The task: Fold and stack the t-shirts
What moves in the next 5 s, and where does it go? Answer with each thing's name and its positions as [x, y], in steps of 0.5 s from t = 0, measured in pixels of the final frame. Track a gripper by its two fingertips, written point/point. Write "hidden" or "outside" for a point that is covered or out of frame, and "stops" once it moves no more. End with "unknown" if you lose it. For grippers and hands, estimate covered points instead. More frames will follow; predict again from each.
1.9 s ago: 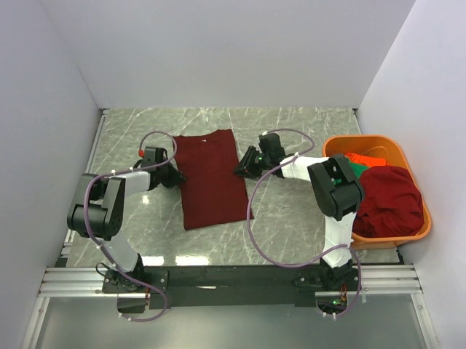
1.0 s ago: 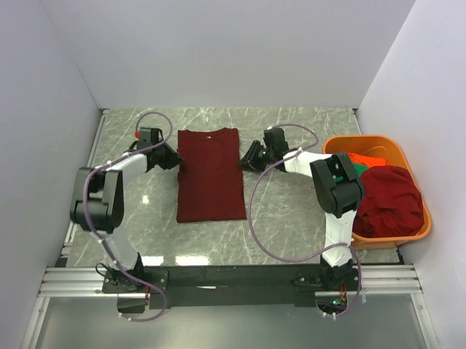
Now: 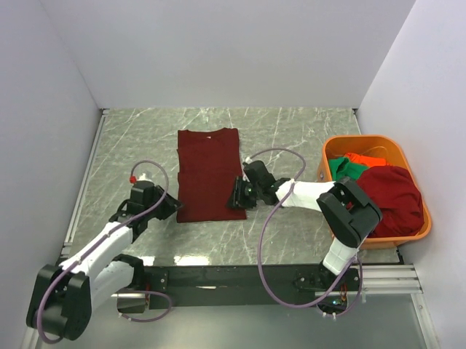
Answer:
dark red t-shirt: [210, 176] [210, 176] [210, 176] [210, 176] [210, 176] [219, 187] [223, 186] [224, 175] [223, 167] [222, 161] [221, 152]
robot's left gripper: [180, 205]/[182, 204] [179, 216]/[179, 216] [167, 218]/[174, 212] [176, 222]/[182, 217] [181, 220]/[181, 220] [187, 227]/[187, 227] [190, 223]/[190, 223] [197, 192]/[197, 192] [195, 153]/[195, 153] [198, 136]/[198, 136] [191, 130]/[195, 122]
robot's right gripper: [227, 205]/[232, 206] [232, 209]/[237, 210] [247, 214]/[254, 216] [243, 216]/[249, 218] [242, 218]/[243, 218] [253, 230]/[253, 230] [258, 227]/[258, 227] [258, 197]/[258, 197] [250, 156]/[250, 156] [249, 140]/[249, 140] [242, 125]/[251, 130]

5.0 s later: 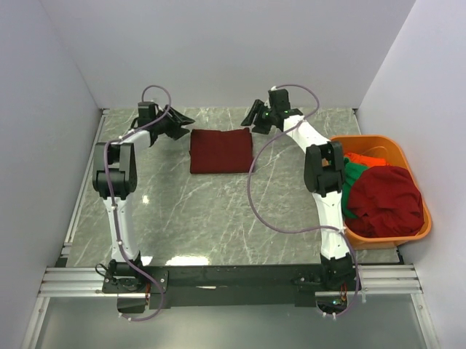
dark red t-shirt: [221, 151] [221, 151] [221, 151] [221, 151] [221, 151] [221, 151] [192, 140] [154, 128] [142, 124] [139, 123] [136, 123]
robot's left gripper: [189, 130]/[193, 121] [200, 124]/[200, 124] [199, 146]/[199, 146] [188, 147]/[192, 139] [185, 150]/[194, 143] [193, 153]/[198, 151] [174, 141]/[174, 141] [126, 130]/[126, 130] [116, 127]/[116, 127] [110, 124]/[112, 123] [98, 124]/[113, 118]
robot's right gripper: [242, 125]/[252, 130] [236, 127]/[245, 131] [237, 142]/[245, 148] [240, 139]/[248, 145] [245, 128]/[254, 135] [252, 144]/[262, 150] [254, 166]/[264, 170] [260, 180]/[271, 183] [260, 185]/[271, 188] stops

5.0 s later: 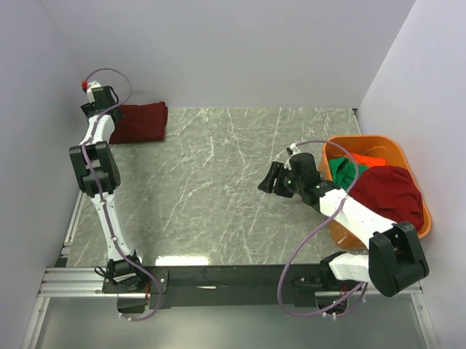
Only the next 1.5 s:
robot's left gripper: [98, 124]/[113, 117] [139, 124]/[156, 116] [189, 162]/[208, 158] [192, 169]/[212, 167]
robot's right gripper: [259, 187]/[270, 189] [265, 181]/[277, 184] [284, 174]/[298, 178] [348, 148]/[365, 161]

